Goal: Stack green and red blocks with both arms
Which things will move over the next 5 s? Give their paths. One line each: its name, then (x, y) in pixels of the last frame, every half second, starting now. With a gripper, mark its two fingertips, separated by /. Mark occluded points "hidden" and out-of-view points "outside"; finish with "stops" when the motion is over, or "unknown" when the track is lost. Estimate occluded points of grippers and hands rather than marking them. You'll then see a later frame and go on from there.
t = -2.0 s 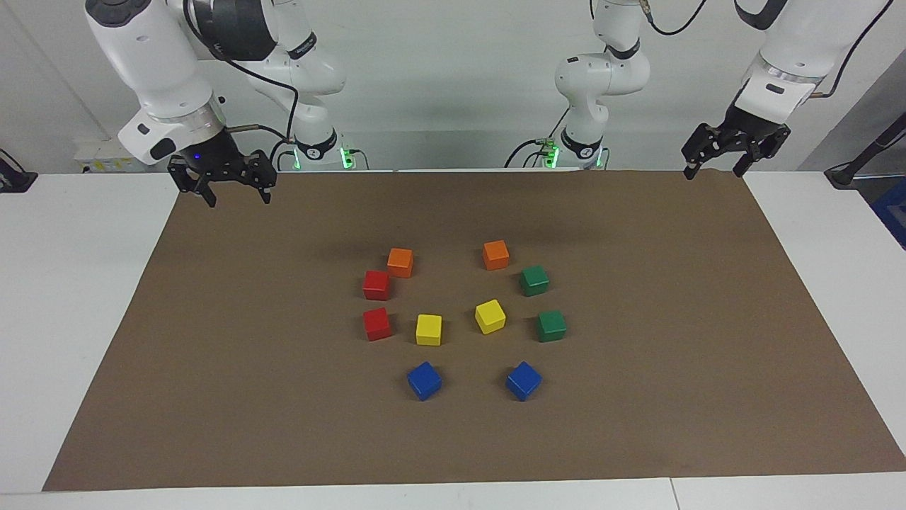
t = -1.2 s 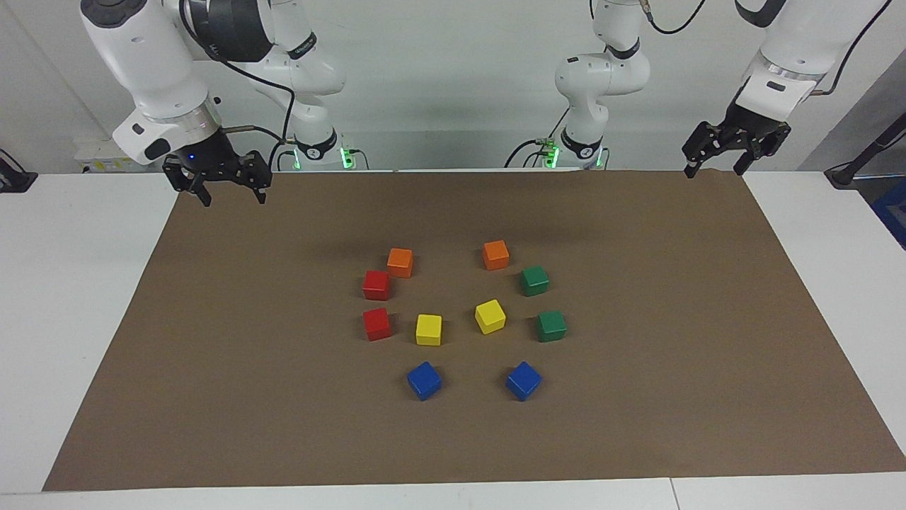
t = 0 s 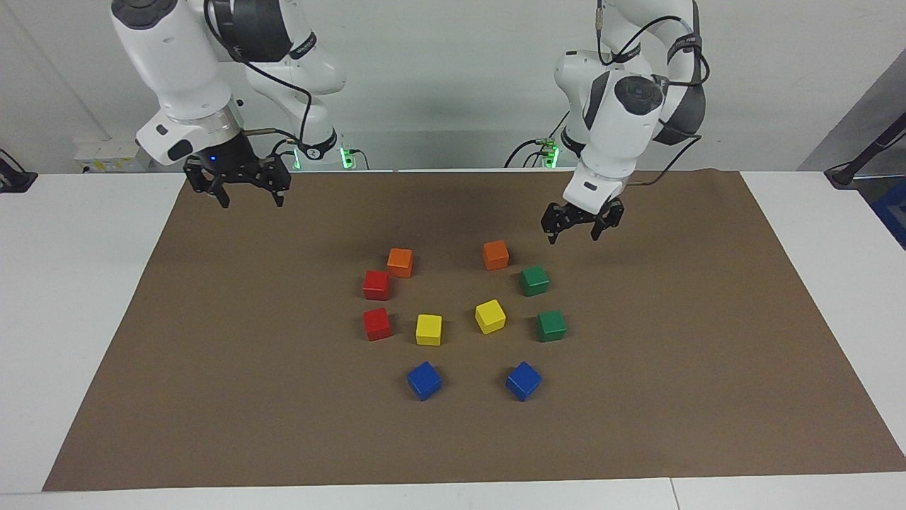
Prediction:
red block: (377, 285) (377, 285) (377, 285) (377, 285) (377, 285) (377, 285) (370, 285) (287, 282) (237, 290) (246, 301) (250, 303)
green block: (534, 281) (534, 281) (534, 281) (534, 281) (535, 282) (538, 284) (622, 276) (691, 274) (707, 278) (698, 283) (698, 283)
robot's left gripper: (553, 242)/(592, 238) (539, 274)/(575, 266) (520, 287)/(554, 278) (515, 287)/(548, 277) (520, 288)/(541, 281) (523, 288)/(542, 283) (603, 279)/(623, 274) (692, 274)/(712, 273) (688, 284)/(707, 281) (686, 286)/(705, 285) (692, 282)/(727, 281)
robot's right gripper: (229, 204)/(279, 203) (311, 239)/(356, 245) (335, 269)/(376, 274) (346, 274)/(385, 278) (352, 277)/(390, 280) (355, 282)/(391, 285) (362, 286)/(383, 287) (274, 279)/(300, 276) (223, 295)/(249, 291) (236, 302)/(260, 300) (241, 303)/(265, 301)

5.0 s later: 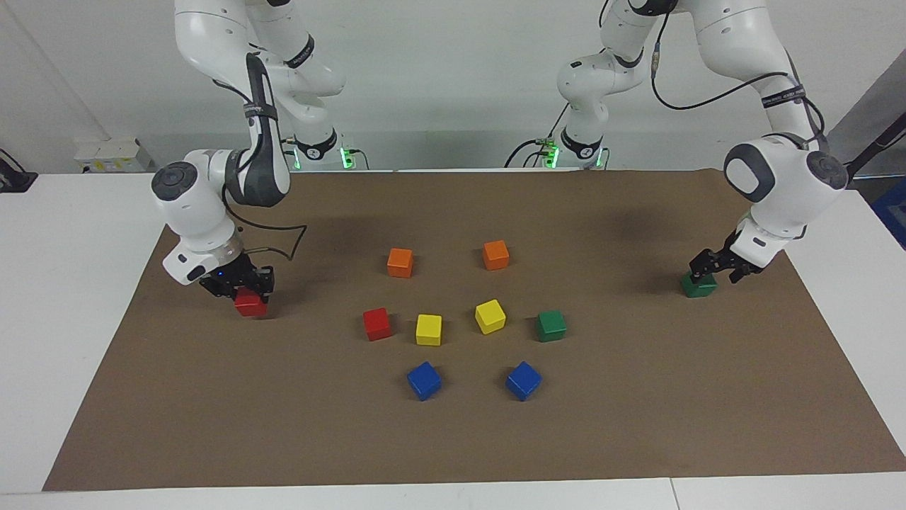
green block: (551, 326) (551, 326) (551, 326) (551, 326) (551, 326) (552, 326) (572, 321) (645, 298) (691, 283) (716, 272) (716, 272)
robot's left gripper: (694, 281)/(730, 280) (646, 292)/(685, 287) (564, 315)/(604, 314) (545, 330)/(584, 329) (535, 332)/(574, 331) (532, 333)/(566, 333) (551, 330)/(573, 329) (677, 295)/(701, 293) (712, 285)/(733, 284) (703, 279)/(724, 278) (703, 279)/(724, 278)
robot's right gripper: (241, 303)/(264, 301) (241, 305)/(265, 303) (242, 305)/(265, 303) (245, 303)/(267, 301) (242, 302)/(271, 300) (229, 294)/(270, 291) (255, 277)/(301, 276) (342, 293)/(385, 294) (346, 315)/(387, 317) (354, 323)/(395, 321) (358, 328)/(394, 322)

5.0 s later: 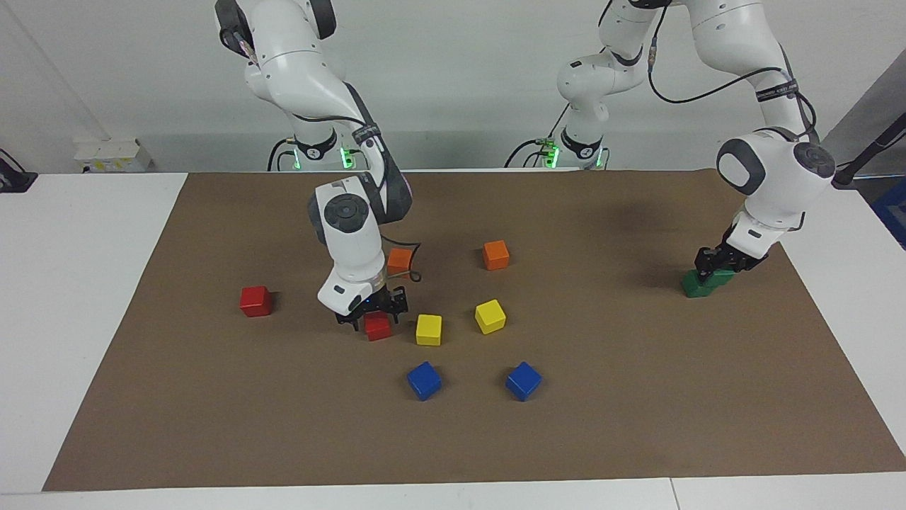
red block: (378, 324) (352, 309) (268, 270) (236, 280) (241, 289) (244, 291) stops
robot's left gripper: (703, 279)/(724, 278) (702, 281)/(723, 279) (695, 278)/(728, 278) (719, 262)/(759, 263) (739, 230)/(783, 226) (722, 199)/(766, 195) (706, 186)/(749, 182) stops
robot's right gripper: (358, 328)/(394, 322) (342, 312)/(366, 309) (244, 257)/(271, 257) (225, 281)/(250, 281) (234, 290)/(259, 289) (234, 292)/(258, 291) (235, 294)/(260, 292) (229, 292)/(266, 290) (224, 288)/(266, 285) (211, 234)/(261, 230) (218, 187)/(270, 183)

